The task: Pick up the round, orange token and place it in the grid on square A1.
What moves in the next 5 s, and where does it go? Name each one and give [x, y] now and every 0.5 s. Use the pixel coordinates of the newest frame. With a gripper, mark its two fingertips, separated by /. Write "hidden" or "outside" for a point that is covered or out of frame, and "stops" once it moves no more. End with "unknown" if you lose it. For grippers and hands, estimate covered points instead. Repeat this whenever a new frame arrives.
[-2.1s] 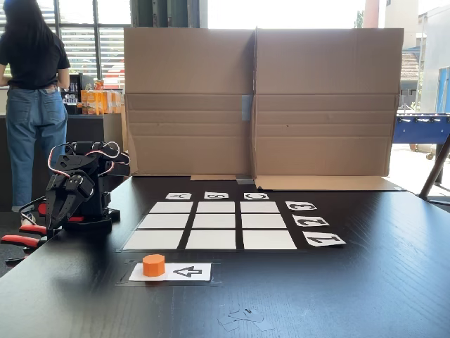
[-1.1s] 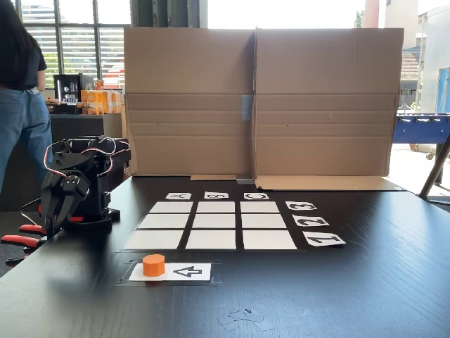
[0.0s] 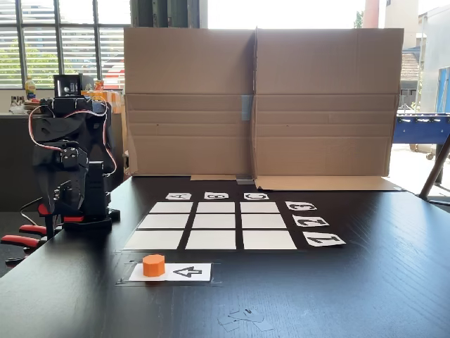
black robot gripper: [51, 215]/[77, 214] [76, 228]/[105, 225] [101, 242]/[136, 236] [126, 249]/[167, 240] [140, 255]/[182, 244] [142, 259]/[183, 249] [140, 260]/[181, 250] [139, 261]/[179, 251] [137, 263]/[177, 254] [136, 269]/[176, 260] [136, 273]/[168, 267]

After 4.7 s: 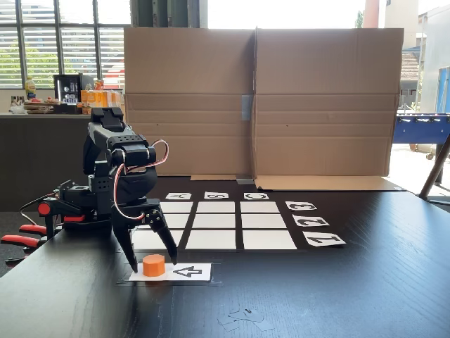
orange token: [154, 265] [149, 266] [149, 249] [138, 200] [130, 184] [130, 193] [136, 210] [142, 219] [147, 227] [150, 232] [152, 232]
black robot gripper: [136, 273]/[175, 265] [136, 273]/[164, 268] [137, 256]/[163, 252] [126, 208]/[152, 204] [118, 191]/[143, 187] [119, 199]/[142, 195] [126, 216]/[148, 212] [132, 225]/[153, 221] [137, 233]/[158, 228] [141, 238]/[161, 233] [143, 239]/[165, 233]

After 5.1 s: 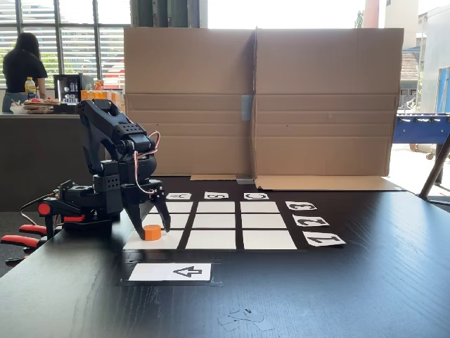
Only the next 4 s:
black robot gripper: [143, 239]/[168, 232] [138, 226]/[175, 212] [118, 196]/[167, 176] [58, 143]/[99, 129] [32, 163]/[41, 161] [36, 192]/[42, 191] [39, 222]/[44, 222] [40, 228]/[44, 228] [40, 228]/[44, 228]

